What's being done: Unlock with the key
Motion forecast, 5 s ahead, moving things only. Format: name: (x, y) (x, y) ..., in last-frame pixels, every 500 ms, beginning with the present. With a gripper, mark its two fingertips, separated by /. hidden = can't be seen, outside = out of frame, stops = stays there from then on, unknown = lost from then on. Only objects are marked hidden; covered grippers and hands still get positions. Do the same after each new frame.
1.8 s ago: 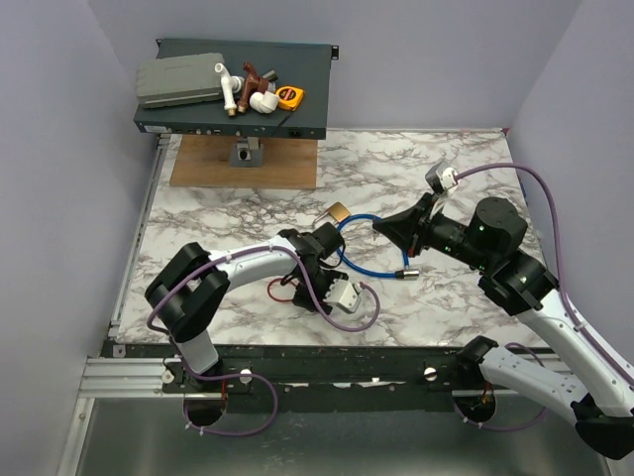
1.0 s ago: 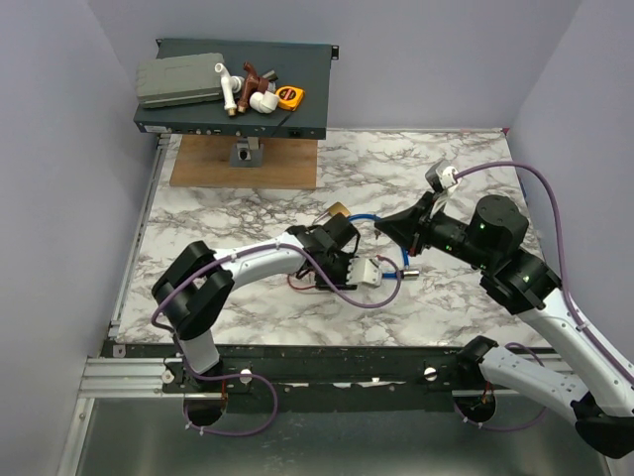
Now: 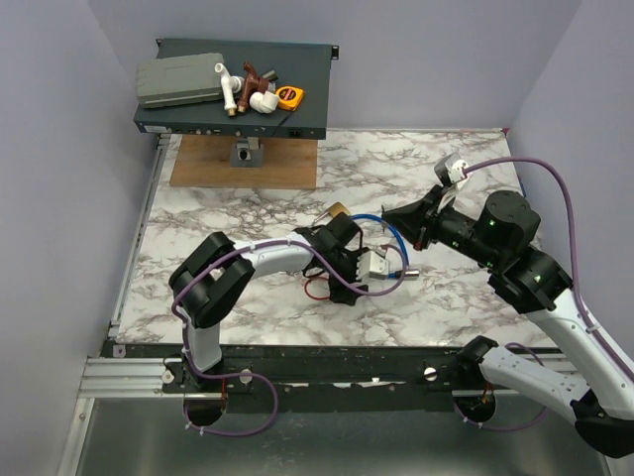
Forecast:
red cable padlock: (329, 289) (333, 291) (329, 286) (297, 261) (262, 261) (261, 265) (265, 270) (282, 259) (294, 242) stops
small silver key: (382, 216) (382, 214) (381, 212) (369, 207) (353, 215) (353, 220) (353, 223) (350, 225) (346, 230) (341, 239) (336, 247)
robot's left gripper: (357, 281)/(355, 304) (352, 284)/(352, 301) (356, 288)/(356, 298) (327, 254)/(326, 268) (290, 260)/(290, 273) (279, 275)/(287, 289) (278, 289)/(287, 304) (286, 300)/(293, 312) (308, 242)/(306, 252) (299, 265)/(297, 273) (299, 243)/(300, 252)
robot's right gripper: (383, 213)/(383, 213) (382, 209)/(382, 209) (383, 208)/(383, 208) (372, 201)/(372, 201) (350, 210)/(350, 210) (349, 216)/(349, 216) (351, 213)/(351, 213) (351, 213)/(351, 213) (341, 233)/(341, 233) (319, 250)/(319, 250) (329, 257)/(329, 257)

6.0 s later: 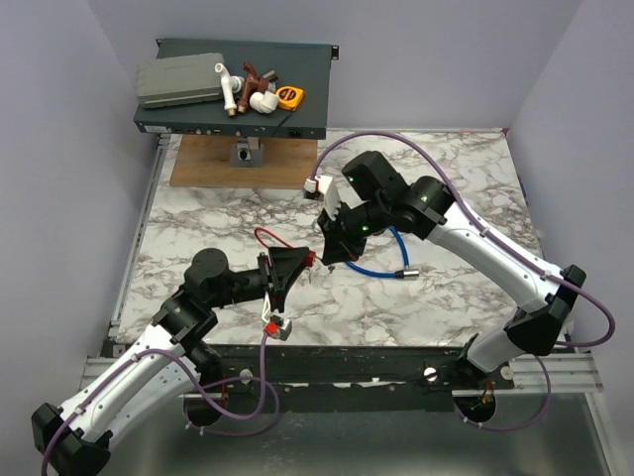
robot's left gripper: (309, 252)/(309, 261) (309, 254)/(308, 262) (309, 255)/(308, 263) (310, 255)/(309, 263) (310, 257)/(309, 265) (311, 262)/(310, 269) (311, 261)/(310, 269) (310, 256)/(309, 264) (308, 246)/(309, 257) (310, 237)/(312, 248) (310, 236)/(313, 247)
robot's right gripper: (322, 262)/(322, 262) (321, 265)/(321, 265) (322, 268)/(322, 268) (322, 268)/(322, 268) (321, 270)/(321, 270) (320, 270)/(320, 270) (318, 269)/(318, 269) (313, 267)/(316, 262) (308, 251)/(319, 229) (301, 249)/(311, 231) (300, 249)/(306, 237)

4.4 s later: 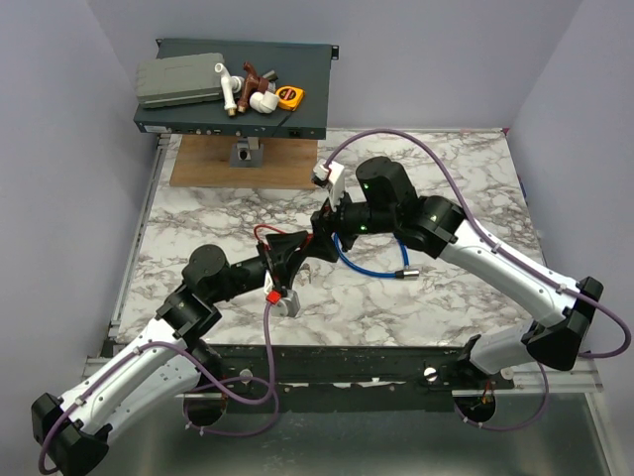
red cable padlock: (283, 235) (286, 235) (292, 236) (295, 239) (295, 243) (295, 247) (297, 245) (298, 243) (295, 251) stops
small silver key: hidden hidden hidden hidden hidden hidden hidden (333, 238) (330, 246) stops
robot's left gripper: (309, 236)/(311, 247) (310, 236)/(312, 247) (309, 230)/(313, 247) (313, 225)/(318, 270) (316, 239)/(316, 258) (319, 246)/(320, 260) (318, 249)/(321, 262) (318, 240)/(320, 252) (314, 252)/(316, 265) stops
robot's right gripper: (302, 252)/(313, 232) (300, 247)/(306, 237) (303, 244)/(305, 241) (317, 247)/(319, 242) (320, 248)/(321, 242) (316, 257)/(316, 251) (314, 241)/(318, 220) (336, 230)/(343, 213) (338, 235)/(340, 223) (333, 247)/(333, 236) (331, 250)/(331, 247)

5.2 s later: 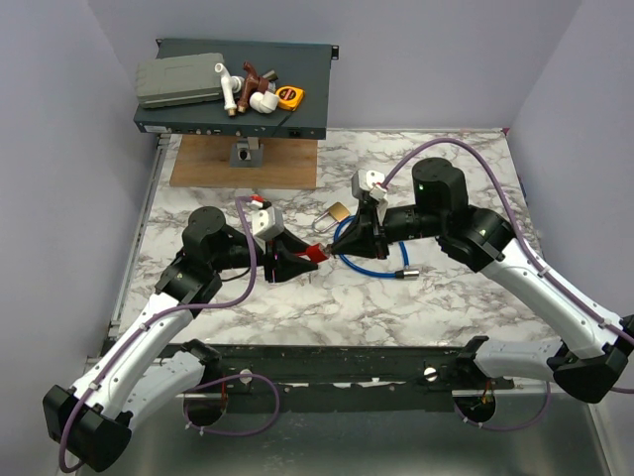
red cable padlock: (296, 255) (296, 255) (298, 255) (299, 254) (299, 248) (301, 260) (301, 262) (300, 265) (300, 266) (295, 271) (268, 295)
small silver key: (329, 250) (330, 250) (333, 253) (336, 255) (334, 248) (337, 263) (335, 263) (335, 267) (335, 269) (330, 274) (302, 293)
robot's right gripper: (331, 249)/(331, 247) (330, 249)/(330, 249) (327, 251)/(327, 251) (341, 245)/(344, 229) (340, 238)/(342, 230) (342, 254)/(344, 239) (338, 263)/(338, 261) (340, 260)/(340, 256) (339, 263)/(339, 260) (338, 267)/(338, 266) (330, 265)/(330, 265)

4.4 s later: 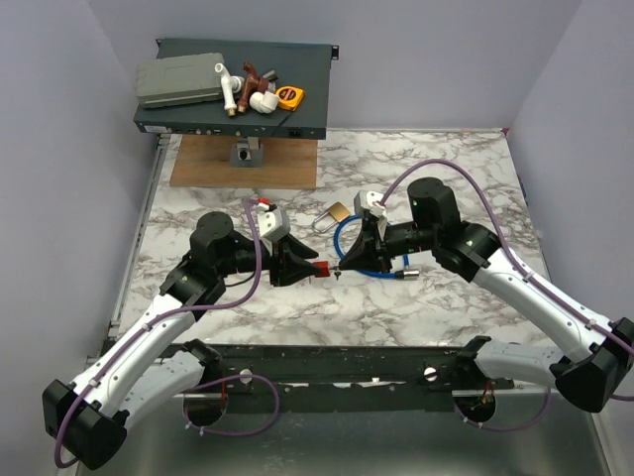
red cable padlock: (300, 267) (273, 290) (250, 310) (249, 311) (249, 311) (250, 310) (265, 309) (269, 306) (271, 304) stops
small silver key: (336, 271) (308, 289) (280, 296) (278, 296) (279, 295) (280, 294) hidden hidden hidden hidden hidden
robot's left gripper: (319, 256)/(322, 267) (319, 256)/(322, 267) (320, 242)/(320, 243) (275, 275)/(278, 285) (270, 286)/(275, 295) (266, 292)/(271, 300) (281, 294)/(285, 303) (319, 279)/(324, 296) (294, 285)/(302, 315) (291, 288)/(298, 314) (296, 301)/(296, 307)
robot's right gripper: (339, 267)/(338, 265) (333, 266)/(333, 266) (336, 266)/(337, 253) (346, 252)/(354, 235) (344, 241)/(359, 216) (346, 237)/(363, 212) (347, 232)/(365, 207) (357, 222)/(380, 198) (358, 220)/(382, 195) (361, 217)/(385, 192) (364, 212)/(388, 188)

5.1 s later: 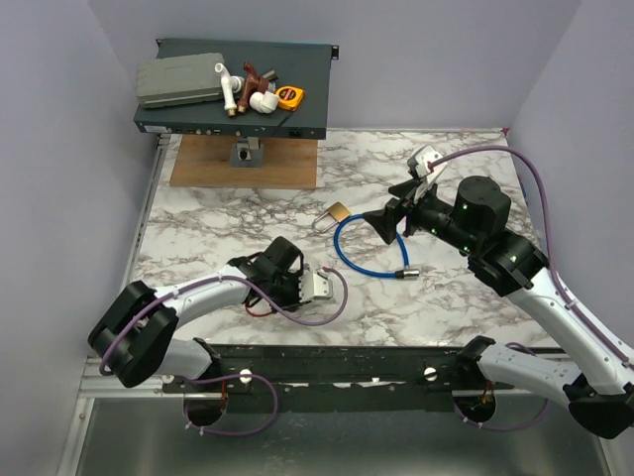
red cable padlock: (272, 302) (292, 251) (308, 210) (323, 188) (338, 167) (307, 172) (274, 177) (263, 160) (278, 156) (301, 155) (308, 160)
small silver key: hidden hidden hidden hidden (372, 196) hidden hidden hidden (321, 191) (333, 185) (342, 190)
robot's left gripper: (296, 303)/(296, 306) (317, 239)/(317, 249) (330, 181)/(332, 193) (364, 193)/(364, 202) (366, 179)/(364, 185) (336, 187)/(329, 192) (290, 194)/(280, 198) (275, 179)/(265, 185) (304, 185)/(296, 192) (335, 168)/(333, 172) (336, 173)/(334, 176)
robot's right gripper: (364, 212)/(388, 189) (355, 193)/(379, 176) (346, 182)/(363, 165) (360, 173)/(372, 156) (374, 184)/(389, 163) (381, 172)/(402, 151) (378, 175)/(399, 154) (377, 178)/(397, 157) (378, 175)/(398, 155) (364, 189)/(380, 163) (357, 192)/(366, 171)

